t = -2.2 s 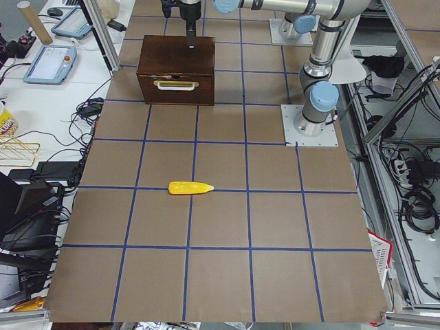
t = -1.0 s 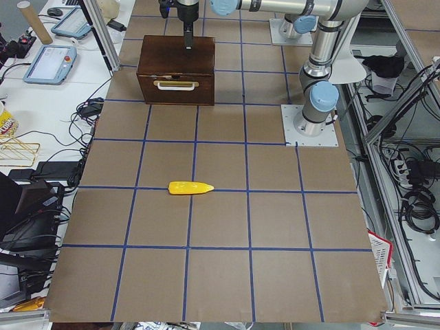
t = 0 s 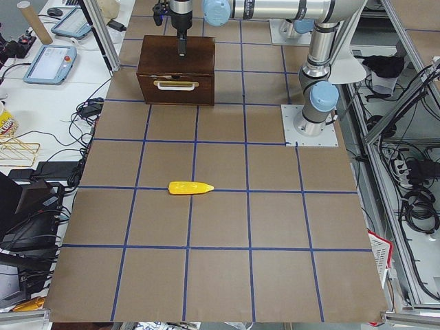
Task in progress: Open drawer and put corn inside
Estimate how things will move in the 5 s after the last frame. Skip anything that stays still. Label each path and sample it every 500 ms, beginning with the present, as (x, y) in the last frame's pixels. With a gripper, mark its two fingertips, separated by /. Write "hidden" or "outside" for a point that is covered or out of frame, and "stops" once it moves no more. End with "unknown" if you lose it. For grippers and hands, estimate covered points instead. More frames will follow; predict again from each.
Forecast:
wooden drawer with white handle: (176, 82) (176, 82) (176, 82) (176, 82) (176, 82) (176, 82) (176, 82) (176, 82) (176, 83) (176, 87) (175, 91)
robot's left gripper: (182, 60)/(183, 46) (181, 80)/(183, 66) (181, 96)/(184, 80) (176, 100)/(179, 83) (175, 103)/(178, 86) (177, 104)/(178, 87) (177, 104)/(178, 87) (177, 106)/(178, 89) (174, 108)/(175, 91) (173, 114)/(174, 96) (173, 120)/(173, 102)

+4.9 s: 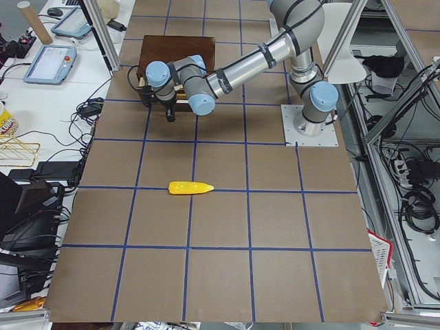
robot's left gripper: (173, 119)/(173, 101) (173, 123)/(173, 105) (173, 124)/(172, 106) (173, 128)/(172, 110) (173, 127)/(172, 109) (177, 135)/(177, 116) (178, 168)/(181, 149) (180, 194)/(183, 174) (181, 197)/(184, 178) (183, 198)/(185, 181) (183, 194)/(184, 186)

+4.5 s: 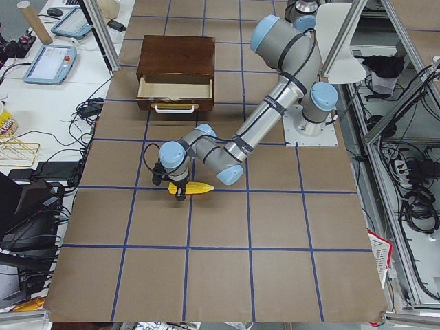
yellow corn cob: (190, 188) (189, 180) (187, 173) (186, 165) (184, 137) (183, 108) (182, 79) (181, 84) (179, 90) stops
robot's left gripper: (183, 198)/(185, 181) (183, 194)/(184, 186) (181, 191)/(182, 183) (179, 169)/(180, 164) (175, 124)/(177, 119) (175, 89)/(176, 85) (177, 79)/(177, 75) (176, 81)/(177, 78) (176, 84)/(177, 76) (175, 83)/(176, 68) (180, 64)/(182, 49)

